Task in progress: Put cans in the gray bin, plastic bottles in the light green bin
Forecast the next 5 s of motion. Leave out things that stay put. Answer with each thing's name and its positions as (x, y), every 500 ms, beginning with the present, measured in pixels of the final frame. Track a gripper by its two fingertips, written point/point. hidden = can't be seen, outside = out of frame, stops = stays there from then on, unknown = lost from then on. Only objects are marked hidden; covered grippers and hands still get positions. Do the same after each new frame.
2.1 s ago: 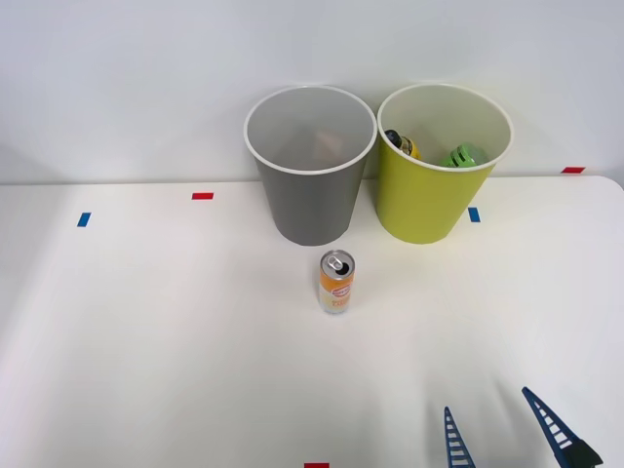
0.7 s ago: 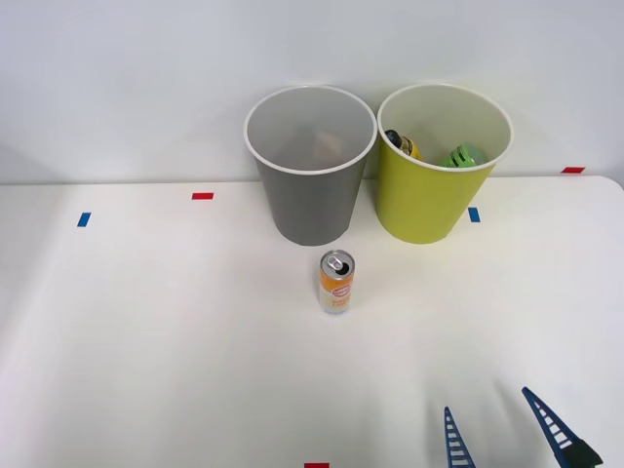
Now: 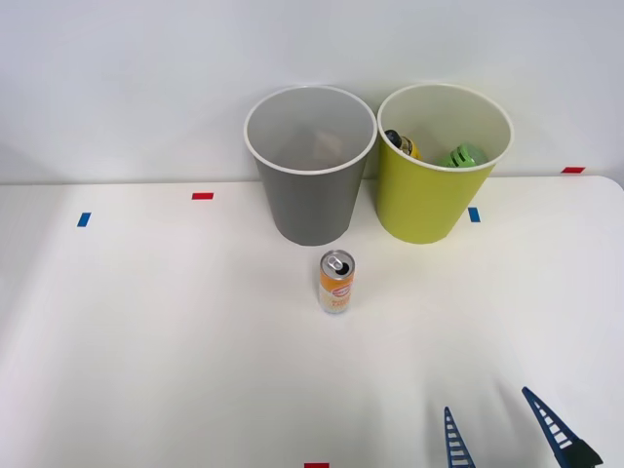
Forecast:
orange and white soda can: (336, 282) (336, 282) (336, 282) (336, 282) (336, 282) (336, 282) (336, 282) (337, 282) (339, 282) (344, 269) (343, 213)
robot's right gripper: (451, 411)/(523, 393) (451, 411)/(523, 393) (428, 403)/(494, 377) (386, 373)/(443, 336) (357, 336)/(411, 300) (323, 311)/(375, 278) (303, 288)/(354, 257) (305, 276)/(348, 251) (325, 266)/(333, 262) (331, 251)/(337, 247) (335, 211)/(342, 207)

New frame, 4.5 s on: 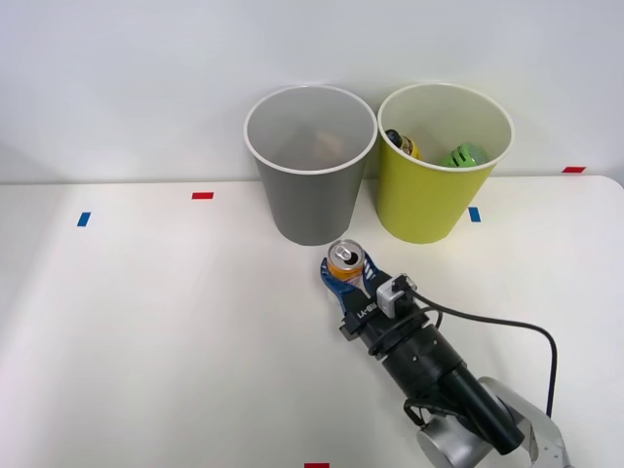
orange and white soda can: (344, 273) (343, 217) (341, 161) (325, 102) (299, 71) (292, 65) (295, 136) hidden hidden hidden hidden
robot's right gripper: (331, 253)/(337, 249) (335, 216)/(342, 211) (325, 133)/(333, 129) (304, 59)/(313, 57) (288, 39)/(295, 38) (270, 33)/(290, 28) (270, 56)/(334, 36) (320, 107)/(385, 83) (392, 201)/(457, 182) (425, 280)/(488, 274) (441, 308)/(505, 306)

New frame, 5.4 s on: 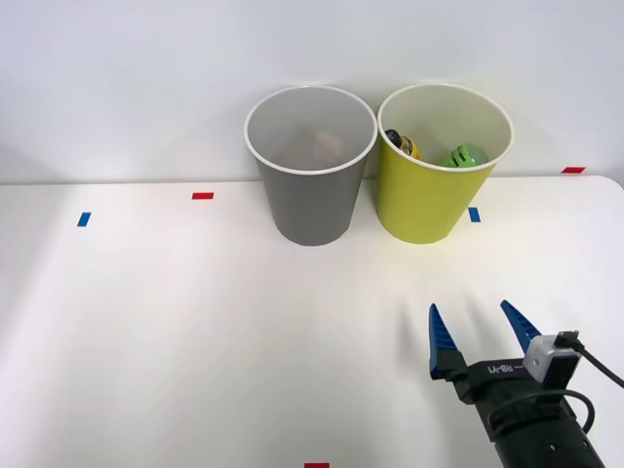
robot's right gripper: (437, 308)/(502, 306) (428, 321)/(491, 317) (424, 361)/(493, 344) (429, 379)/(498, 363) (419, 385)/(487, 366) stops

